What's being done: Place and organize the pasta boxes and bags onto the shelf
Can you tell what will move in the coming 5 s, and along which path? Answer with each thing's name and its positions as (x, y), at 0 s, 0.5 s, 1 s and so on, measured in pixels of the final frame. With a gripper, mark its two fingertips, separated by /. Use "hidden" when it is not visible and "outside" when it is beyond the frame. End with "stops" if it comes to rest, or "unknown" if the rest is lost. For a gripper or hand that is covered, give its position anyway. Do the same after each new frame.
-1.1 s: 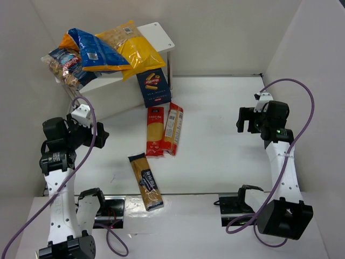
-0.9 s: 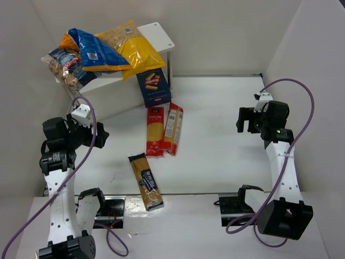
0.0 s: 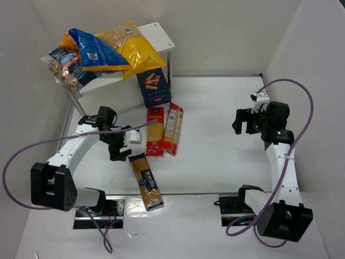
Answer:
red spaghetti bag with clear window: (155, 132) (155, 132) (155, 132) (155, 132) (155, 132) (155, 132) (155, 131) (156, 130) (152, 135) (144, 130) (127, 124)
robot's left gripper: (126, 145)/(126, 160) (129, 142)/(129, 161) (137, 153)/(135, 170) (146, 136)/(151, 152) (149, 130)/(161, 139) (148, 135)/(163, 139) (147, 137)/(162, 141) (154, 136)/(157, 137) (148, 141)/(150, 142) (141, 132)/(144, 133) (120, 126)/(123, 127)
robot's right gripper: (233, 125)/(252, 121) (227, 127)/(244, 123) (223, 130)/(240, 125) (225, 129)/(242, 125) stops

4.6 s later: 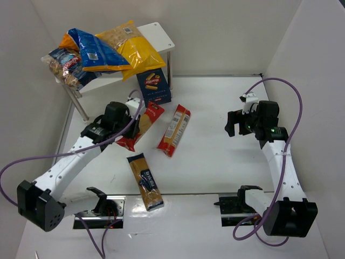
red spaghetti bag with clear window: (140, 126) (121, 123) (102, 120) (100, 120) (97, 116) (95, 113) (94, 111) stops
robot's left gripper: (136, 129)/(139, 130) (113, 128)/(116, 129) (100, 124)/(103, 123) (99, 124)/(102, 123) (96, 119)/(99, 118) (95, 120)/(98, 119) (92, 116)/(95, 116) (91, 113)/(94, 113) (90, 111)/(93, 111) (88, 112)/(93, 112) (85, 107)/(95, 105)

